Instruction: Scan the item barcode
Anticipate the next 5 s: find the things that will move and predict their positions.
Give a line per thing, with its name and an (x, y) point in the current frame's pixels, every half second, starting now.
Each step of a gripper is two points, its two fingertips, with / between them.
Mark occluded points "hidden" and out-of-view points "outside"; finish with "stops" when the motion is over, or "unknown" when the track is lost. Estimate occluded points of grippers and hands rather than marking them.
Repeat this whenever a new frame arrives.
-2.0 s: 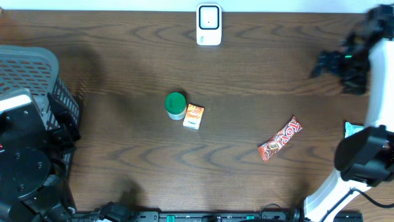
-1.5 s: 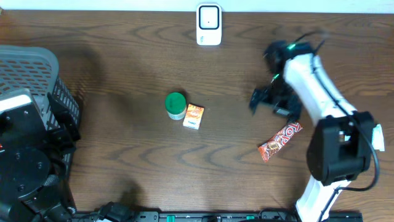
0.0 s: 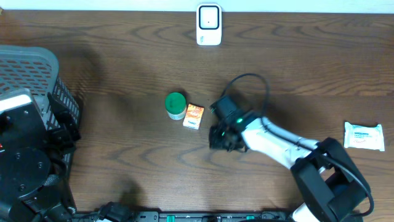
red candy bar: hidden (230, 133) (231, 132) (231, 130) (231, 130) (221, 136) (211, 142) (209, 144) (209, 144) (206, 146) (203, 148)
robot's right gripper: (213, 144)/(213, 144) (213, 129)/(214, 129) (226, 129)/(226, 129) (228, 111)/(240, 113) (240, 106)/(263, 107) (233, 125)/(241, 124) (238, 131)/(238, 131) (219, 137)/(241, 124) (197, 143)/(217, 120) (187, 153)/(203, 130) (189, 143)/(189, 143)

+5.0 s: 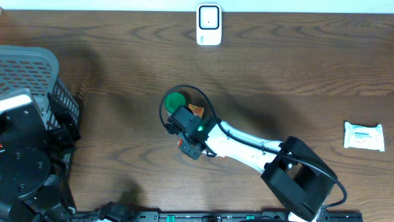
red candy bar: (203, 148) (206, 94) hidden (233, 88) (216, 99) (215, 100) (214, 100) (212, 96) (218, 88) (214, 94) (210, 102)
robot's right gripper: (189, 143)/(189, 143) (199, 78)/(199, 78) (245, 57)/(245, 57) (233, 78)/(234, 78) (195, 88)/(225, 90) (197, 119)/(224, 109) (208, 119)/(228, 114) (218, 115)/(218, 115) (230, 101)/(230, 101) (218, 111)/(218, 111) (222, 108)/(221, 114)

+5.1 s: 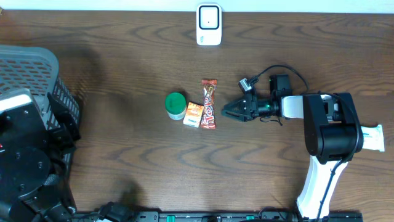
red candy bar: (209, 104) (209, 104) (209, 104) (209, 104) (209, 104) (209, 110) (223, 110) (266, 93) (254, 87) (226, 101) (225, 109)
green-lidded jar: (175, 105) (175, 105) (175, 105) (175, 105) (175, 105) (175, 105) (175, 105) (175, 105) hidden hidden (167, 109)
robot's right gripper: (223, 106)/(221, 113) (219, 91)/(229, 95) (202, 76)/(217, 74) (202, 87)/(211, 86) (201, 89)/(210, 86) (202, 95)/(202, 95) (220, 94)/(220, 94) (282, 67)/(282, 67) (246, 71)/(246, 71) (210, 85)/(214, 84) (195, 96)/(212, 86)

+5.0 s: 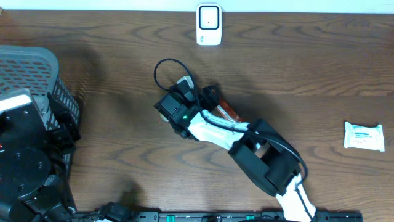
red candy bar: (225, 109) (222, 111) (222, 109) (222, 108) (223, 107) (224, 107) (222, 109) (215, 115) (215, 115) (214, 116) (210, 118)
robot's right gripper: (195, 96)/(212, 86) (218, 81)/(218, 81) (224, 119)/(224, 119) (223, 117)/(223, 117) (228, 110)/(228, 110) (236, 96)/(236, 96) (242, 109)/(242, 109) (215, 137)/(216, 137) (215, 99)/(236, 101) (207, 99)/(220, 100) (204, 116)/(206, 116)

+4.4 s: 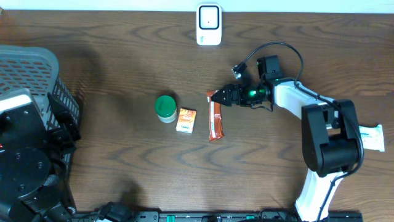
red candy bar: (215, 115) (211, 117) (206, 119) (231, 107) (226, 107) (226, 107) (228, 107) (250, 124) (260, 109) (261, 100) (249, 39)
robot's right gripper: (210, 97)/(225, 99) (201, 115)/(206, 116) (208, 114)/(208, 114) (235, 104)/(239, 107) (231, 85)/(251, 93) (211, 93)/(235, 88) (220, 91)/(220, 91) (248, 100)/(248, 100) (268, 80)/(268, 80) (259, 77)/(259, 77) (249, 8)/(249, 8)

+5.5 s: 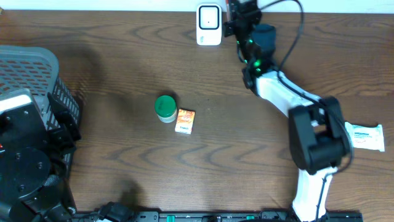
red candy bar: (231, 7) hidden hidden (196, 21) (212, 17) (257, 28) hidden (343, 115) stops
robot's right gripper: outside outside (191, 2)/(191, 2) (171, 8)/(171, 8) (184, 12)/(184, 12) (277, 12)/(277, 12) (365, 75)/(365, 75) (307, 73)/(337, 75) (189, 71)/(214, 87) (157, 81)/(169, 112) (154, 86)/(163, 114)

